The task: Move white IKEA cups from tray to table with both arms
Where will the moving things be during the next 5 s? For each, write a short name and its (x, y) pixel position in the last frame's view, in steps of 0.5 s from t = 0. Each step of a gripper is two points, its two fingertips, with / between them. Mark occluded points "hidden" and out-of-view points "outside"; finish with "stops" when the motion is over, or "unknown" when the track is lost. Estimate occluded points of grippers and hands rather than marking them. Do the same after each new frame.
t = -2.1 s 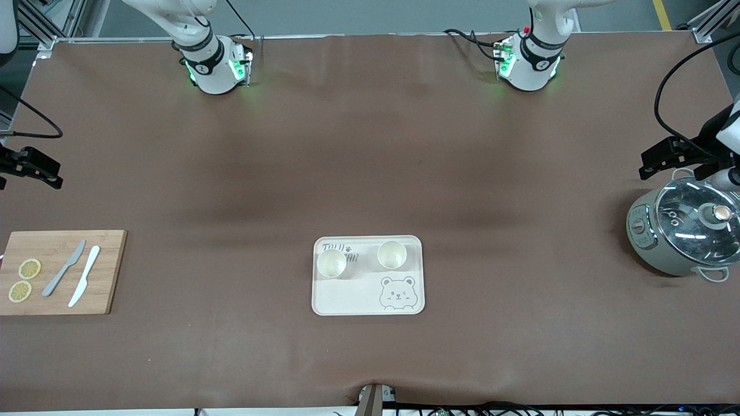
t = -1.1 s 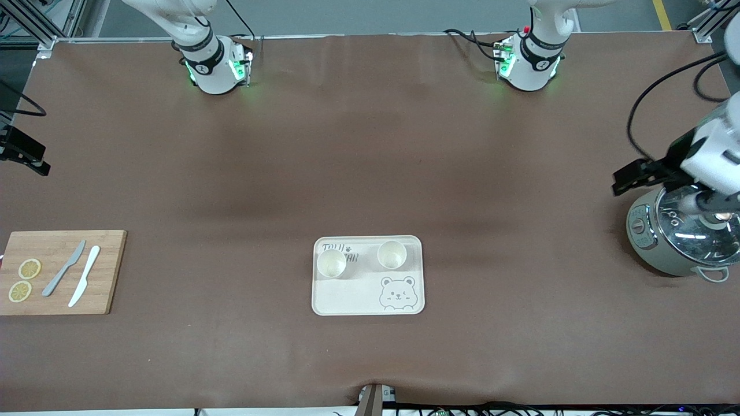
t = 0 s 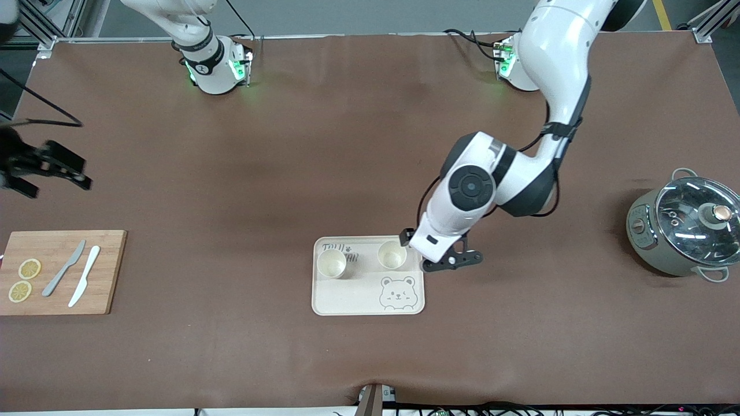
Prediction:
white cup: (392, 254) (392, 254) (392, 254) hidden hidden (420, 252) (469, 217) (531, 183) (534, 198) (541, 203) (539, 208)
robot's left gripper: (412, 244)/(447, 238) (397, 243)/(430, 237) (390, 248)/(421, 242) (395, 253)/(422, 246) (407, 253)/(411, 252) (433, 254)/(434, 254) (484, 219)/(485, 219) (542, 189)/(544, 189) (546, 204)/(547, 204) (552, 208)/(553, 208) (542, 213)/(554, 217)
robot's right gripper: (37, 192)/(86, 185) (136, 221)/(178, 215) (198, 242)/(236, 240) (247, 258)/(282, 257) (267, 263)/(300, 261) (289, 260)/(322, 259) (289, 259)/(321, 260) (294, 257)/(325, 259) (302, 257)/(332, 259) stops

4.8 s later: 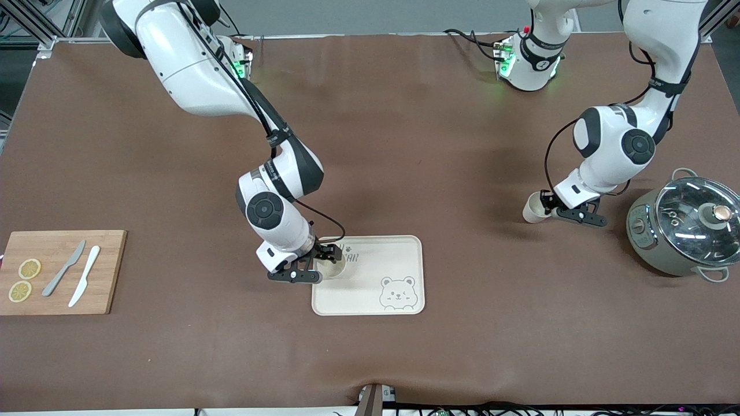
white cup: (331, 263) (331, 263) (331, 263) (330, 262) (328, 260) (304, 265) (234, 268) (181, 267) (172, 271) (164, 274) (175, 277)
robot's left gripper: (548, 212)/(551, 213) (534, 212)/(558, 217) (537, 207)/(569, 213) (523, 239)/(558, 237) (553, 265)/(593, 259) (648, 239)/(696, 234) (655, 177)/(708, 176) (672, 140)/(730, 139) (660, 139)/(715, 138) (652, 139)/(704, 140) (666, 167)/(721, 170)
robot's right gripper: (303, 259)/(334, 260) (304, 259)/(334, 260) (306, 260)/(333, 261) (317, 262)/(323, 262) (320, 263)/(321, 263) (308, 270)/(309, 270) (222, 274)/(223, 274) (133, 277)/(135, 276) (137, 281)/(139, 280) (153, 284)/(154, 284) (166, 287)/(167, 287)

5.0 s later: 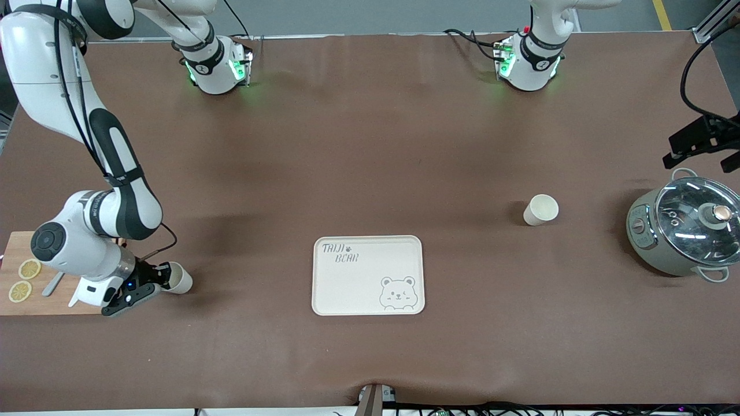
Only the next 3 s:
robot's left gripper: (667, 165)/(721, 168) (663, 172)/(717, 177) (657, 171)/(711, 177) (649, 168)/(703, 174) (644, 164)/(699, 171) stops
robot's right gripper: (166, 287)/(167, 287) (170, 289)/(175, 286) (147, 291)/(176, 279) (102, 246)/(141, 235) (60, 176)/(106, 167) (48, 138)/(95, 135) (41, 128)/(90, 126)

